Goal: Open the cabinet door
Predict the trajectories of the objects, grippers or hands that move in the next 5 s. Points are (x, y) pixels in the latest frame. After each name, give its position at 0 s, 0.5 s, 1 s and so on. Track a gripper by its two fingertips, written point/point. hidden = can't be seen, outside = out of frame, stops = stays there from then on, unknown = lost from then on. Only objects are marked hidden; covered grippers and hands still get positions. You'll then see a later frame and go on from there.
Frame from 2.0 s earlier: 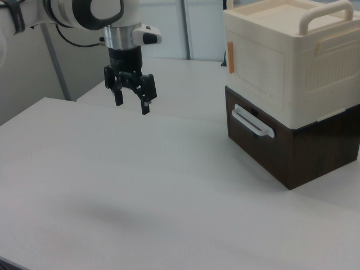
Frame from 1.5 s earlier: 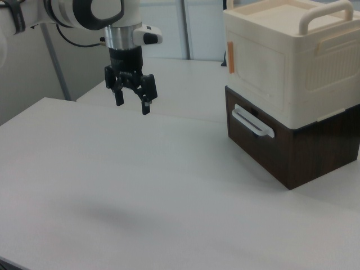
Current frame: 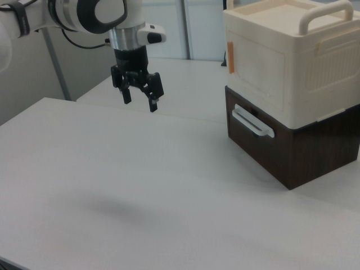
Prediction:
gripper: (154, 110)/(131, 103) (165, 95)/(141, 88) (186, 69)/(165, 60) (202, 53)/(183, 43) (218, 59)/(199, 49) (230, 61)/(212, 52) (234, 63)/(216, 54) (237, 64)/(219, 55) (238, 60)/(219, 52) (243, 64)/(224, 57) (244, 64)/(229, 59)

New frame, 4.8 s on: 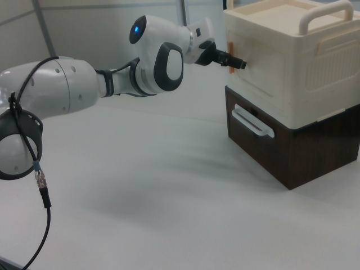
gripper: (245, 65)/(228, 59) (242, 63)/(229, 59) (239, 62)/(230, 60) (241, 63)/(229, 59) (236, 55)/(224, 52) (231, 53)/(220, 50) (232, 52)/(221, 50) (238, 53)/(227, 51) (232, 52)/(228, 52) stops

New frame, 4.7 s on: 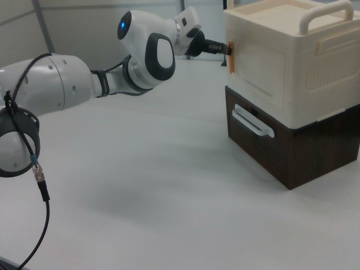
cream cabinet door with orange handle: (257, 71) (257, 71) (257, 71) (257, 71) (257, 71) (257, 71) (258, 71) (258, 70) (258, 70) (255, 72) (249, 74)
gripper: (231, 52)/(228, 52) (236, 52)/(227, 51) (238, 52)/(225, 51) (238, 50)/(225, 49) (239, 55)/(227, 54) (239, 58)/(228, 57) (238, 57)/(230, 57) (235, 57)/(230, 56) (233, 57)/(230, 56) (227, 59)/(224, 59) (217, 66)/(214, 65)

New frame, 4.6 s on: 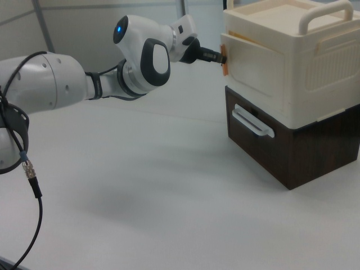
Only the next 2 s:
cream cabinet door with orange handle: (254, 73) (248, 74) (242, 76) (241, 77) (240, 78)
gripper: (225, 60)/(222, 59) (215, 67)/(212, 66) (188, 92)/(182, 90) (157, 120)/(138, 110) (158, 110)/(138, 99)

